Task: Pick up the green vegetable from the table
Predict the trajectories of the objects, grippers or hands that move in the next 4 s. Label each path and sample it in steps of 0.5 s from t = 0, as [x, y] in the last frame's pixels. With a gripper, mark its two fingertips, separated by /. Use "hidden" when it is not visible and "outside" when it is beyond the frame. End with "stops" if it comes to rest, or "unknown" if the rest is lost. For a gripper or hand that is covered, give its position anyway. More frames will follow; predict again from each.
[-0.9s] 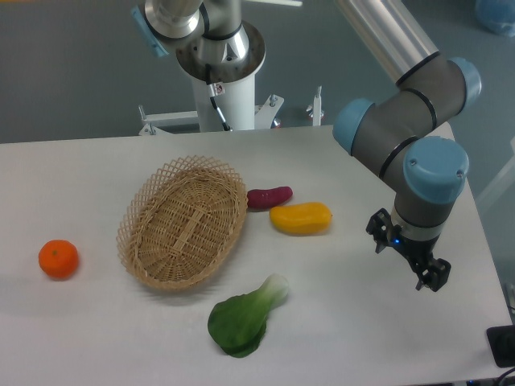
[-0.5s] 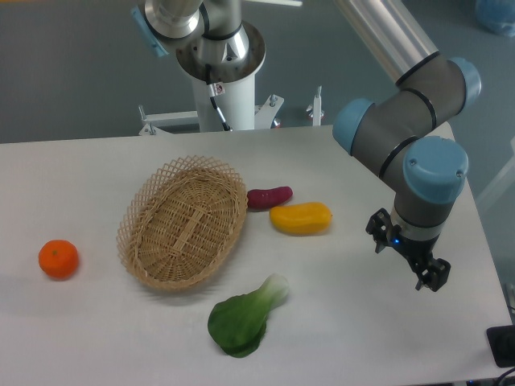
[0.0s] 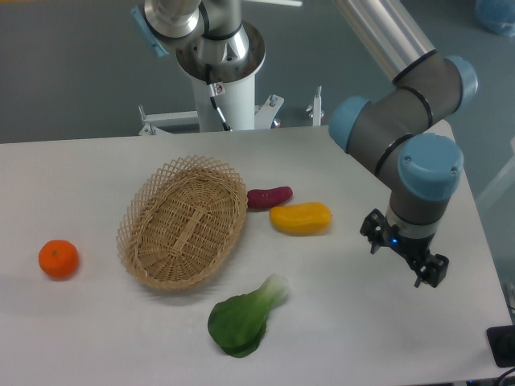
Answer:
green bok choy: [245, 318] [245, 318] [245, 318] [245, 318] [245, 318] [246, 320] [250, 325] [272, 325] [324, 318]
gripper: [418, 282]/[378, 252] [370, 277]/[333, 246] [308, 285]/[274, 255] [283, 302]/[248, 275] [280, 307]/[245, 281] [276, 307]/[252, 290] [275, 310]/[262, 301] [291, 309]/[278, 300] [351, 297]/[337, 289]

